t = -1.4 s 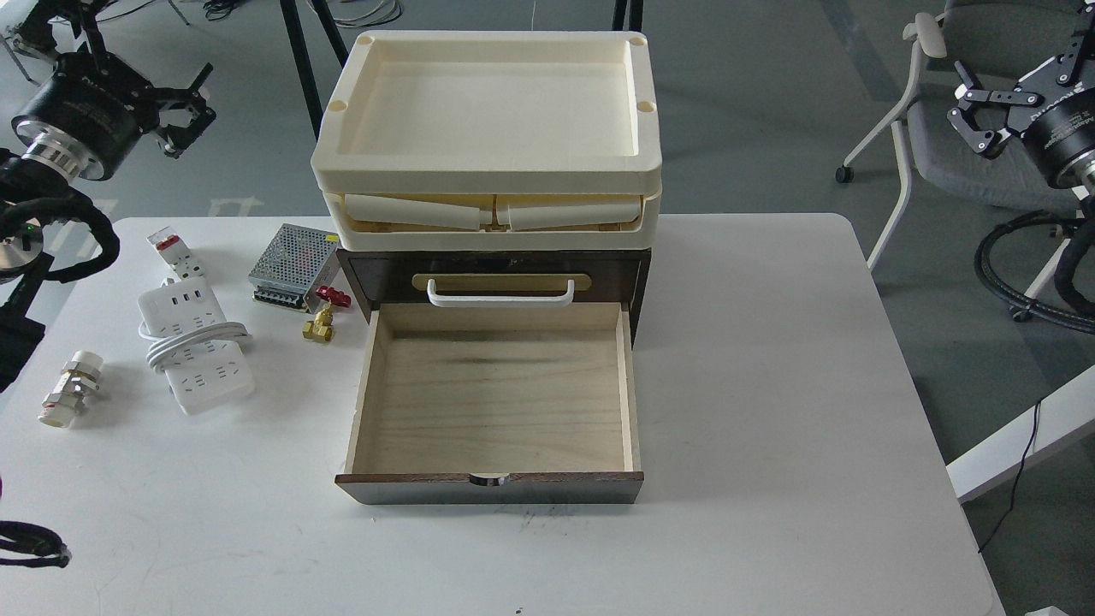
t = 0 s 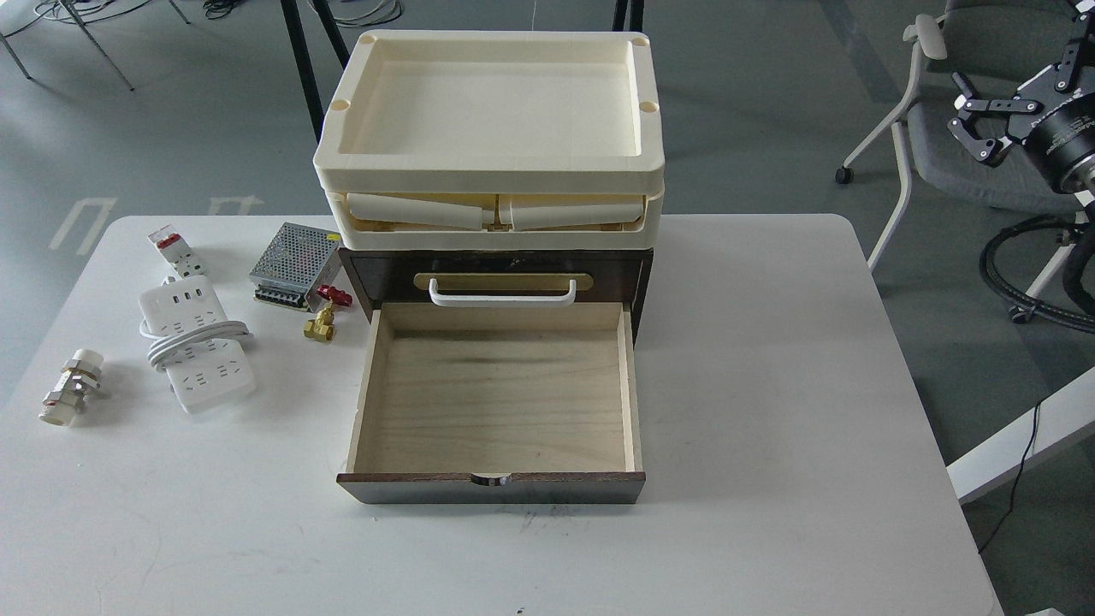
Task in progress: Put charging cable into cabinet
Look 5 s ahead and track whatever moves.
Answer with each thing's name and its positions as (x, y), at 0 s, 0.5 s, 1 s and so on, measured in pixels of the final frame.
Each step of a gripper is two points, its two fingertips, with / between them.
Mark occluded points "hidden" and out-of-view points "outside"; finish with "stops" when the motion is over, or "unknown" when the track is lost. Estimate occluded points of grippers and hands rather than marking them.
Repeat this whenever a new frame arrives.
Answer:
white power strip with coiled cable: (195, 344) (195, 344) (195, 344) (195, 344) (195, 344) (195, 344) (194, 339) (195, 334) (195, 339) (165, 318) (147, 286)
robot's left gripper: outside outside outside (271, 162)/(212, 141) (275, 302)/(223, 257) (249, 352)/(197, 313) (214, 355)/(168, 326) (216, 338)/(176, 311) (201, 327)/(199, 326) (167, 284)/(167, 284) (84, 255)/(83, 255)
robot's right gripper: outside/(964, 72) (1049, 15)/(959, 85) (1052, 28)/(963, 96) (1046, 49)/(960, 115) (1042, 68)/(958, 132) (1039, 77)/(956, 140) (1034, 82)/(952, 145) (1035, 91)/(953, 152) (1036, 92)/(954, 153) (1041, 96)/(960, 157) (1057, 98)/(974, 158)

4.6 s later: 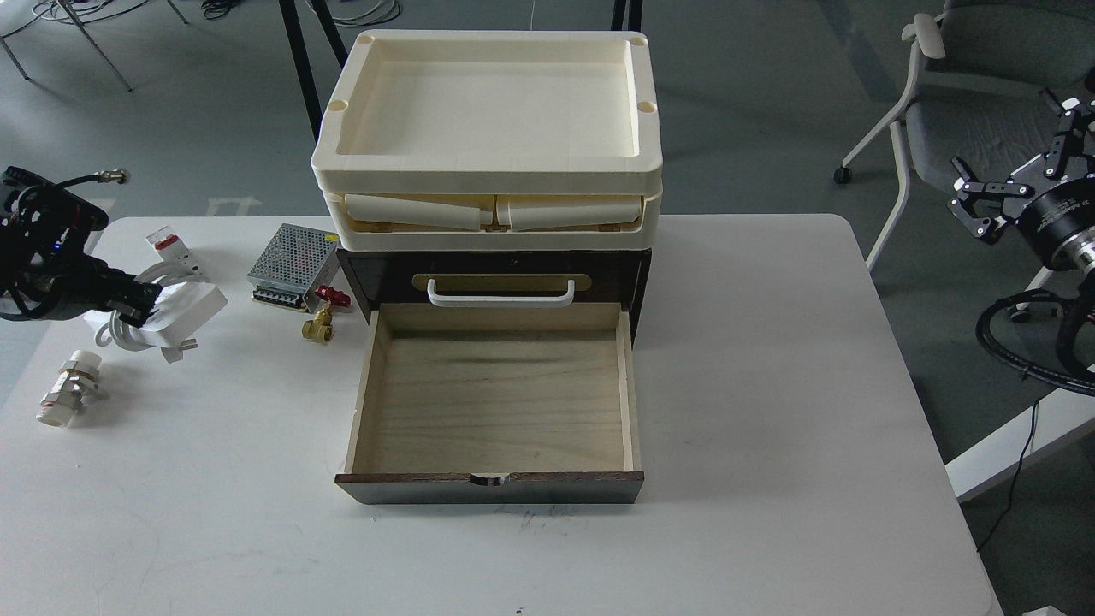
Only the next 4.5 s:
white power strip with coiled cable: (156, 311) (144, 279) (240, 291) (328, 324) (416, 357) (423, 373) (414, 367) (431, 377) (458, 391) (485, 405)
robot's left gripper: (147, 283)/(147, 283) (78, 246)/(77, 246) (274, 258)/(274, 258) (414, 300)/(414, 300) (403, 337)/(402, 337) (396, 354)/(395, 354) (381, 347)/(381, 346) (428, 363)/(423, 362) (456, 353)/(417, 355) (323, 241)/(307, 278)
robot's right gripper: (1045, 98)/(963, 158) (1060, 99)/(976, 158) (1081, 107)/(996, 166) (1081, 115)/(996, 173) (1086, 121)/(1002, 178) (1084, 130)/(1001, 187) (1082, 135)/(1000, 191) (1081, 139)/(999, 195) (1084, 149)/(1001, 203) (1092, 142)/(1007, 196)

